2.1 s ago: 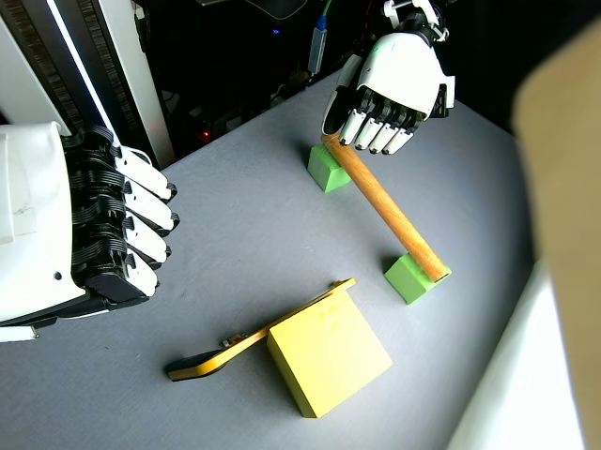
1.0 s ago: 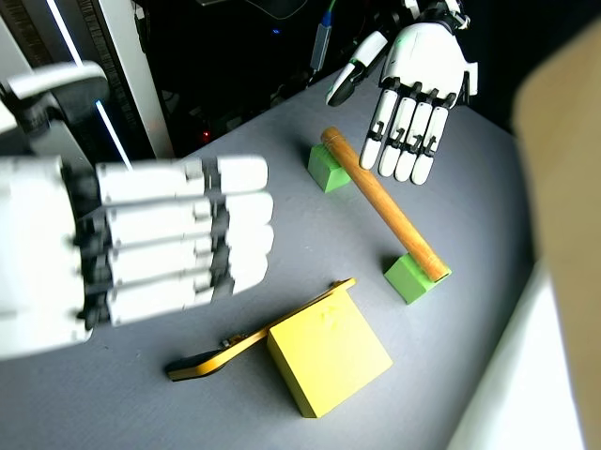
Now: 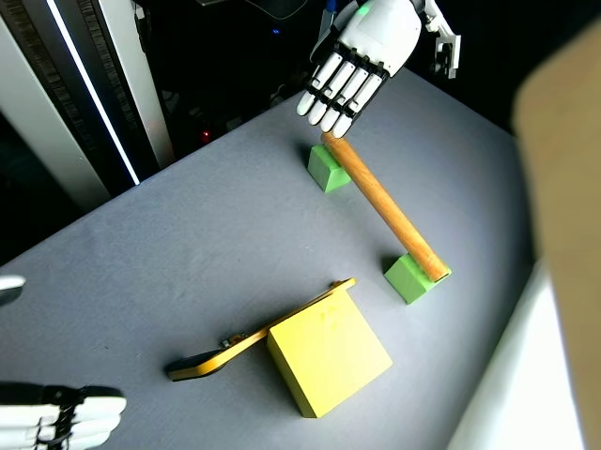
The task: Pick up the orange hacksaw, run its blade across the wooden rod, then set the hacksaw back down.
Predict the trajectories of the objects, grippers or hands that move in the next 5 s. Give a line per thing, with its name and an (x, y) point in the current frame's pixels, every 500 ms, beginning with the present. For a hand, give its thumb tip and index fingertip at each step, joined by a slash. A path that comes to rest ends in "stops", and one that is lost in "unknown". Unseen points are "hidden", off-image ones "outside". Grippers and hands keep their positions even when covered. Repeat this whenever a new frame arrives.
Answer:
left robot hand: (23, 281)/(125, 403) (66, 369)/(143, 429) (100, 431)/(160, 448) (100, 388)/(170, 446) (108, 354)/(188, 432) (131, 336)/(219, 407) (167, 339)/(249, 414) (198, 335)/(276, 409) (218, 329)/(293, 403) (223, 323)/(298, 394) (222, 325)/(298, 391)
right robot hand: (314, 60)/(301, 113) (323, 74)/(313, 129) (331, 85)/(322, 141) (331, 85)/(321, 140) (330, 84)/(321, 140) (328, 84)/(320, 140) (331, 84)/(326, 141) stops

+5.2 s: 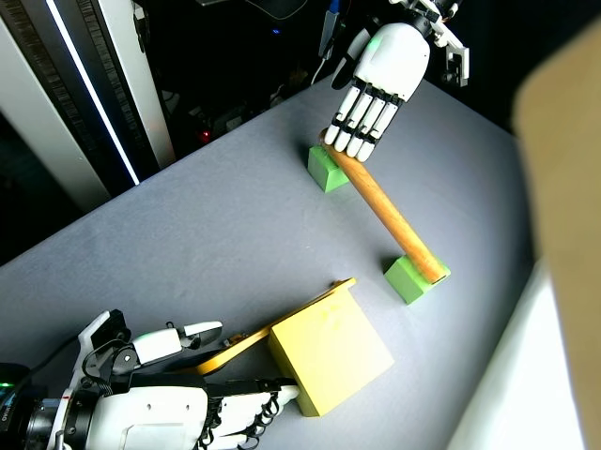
orange hacksaw: (256, 335) (256, 335) (256, 335) (243, 303) (234, 278) (228, 260) (225, 281) (229, 286) (249, 275) (290, 244) (323, 212)
left robot hand: (222, 326)/(299, 390) (220, 324)/(298, 389) (219, 323)/(297, 388) (213, 311)/(256, 331) (204, 297)/(232, 295) (193, 280)/(224, 281) (197, 290)/(224, 290) (193, 277)/(227, 280) (201, 254)/(237, 262) (227, 219)/(261, 236) (267, 192)/(301, 206)

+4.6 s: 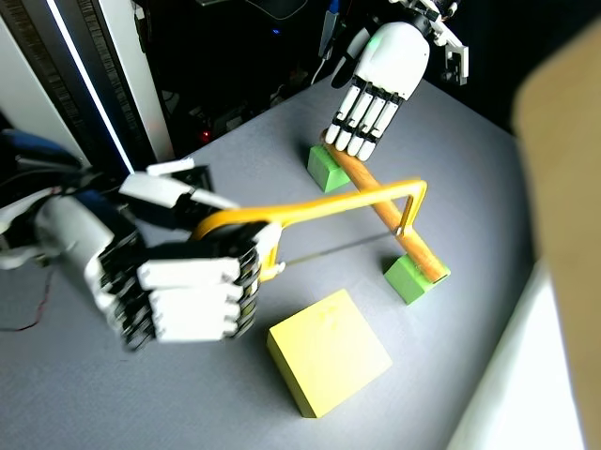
orange hacksaw: (304, 232) (331, 204) (341, 206) (343, 207) (347, 202) (357, 198) (374, 186) (372, 185) (352, 196) (340, 206) (318, 203)
left robot hand: (240, 208)/(275, 226) (279, 186)/(313, 198) (297, 191)/(328, 202) (302, 195)/(329, 205) (308, 194)/(333, 202) (316, 196)/(340, 203) (335, 183)/(357, 191) (334, 183)/(355, 191) (313, 196)/(334, 205) (299, 201)/(322, 211) (272, 184)/(298, 198)

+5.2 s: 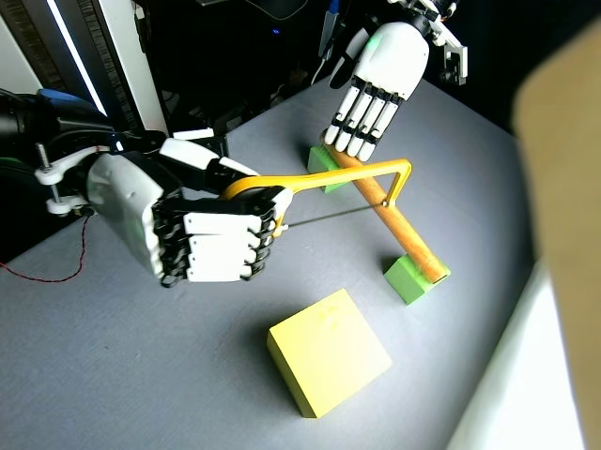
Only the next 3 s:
orange hacksaw: (310, 201) (259, 214) (239, 230) (236, 251) (239, 272) (240, 284) (240, 284)
left robot hand: (262, 177)/(288, 192) (221, 199)/(238, 215) (209, 219)/(221, 234) (203, 227)/(208, 269) (193, 226)/(189, 314) (194, 197)/(195, 319) (208, 139)/(231, 277)
right robot hand: (332, 87)/(328, 143) (332, 88)/(327, 143) (331, 88)/(326, 143) (330, 89)/(325, 144) (328, 89)/(324, 145) (326, 93)/(328, 150) (324, 99)/(335, 157)

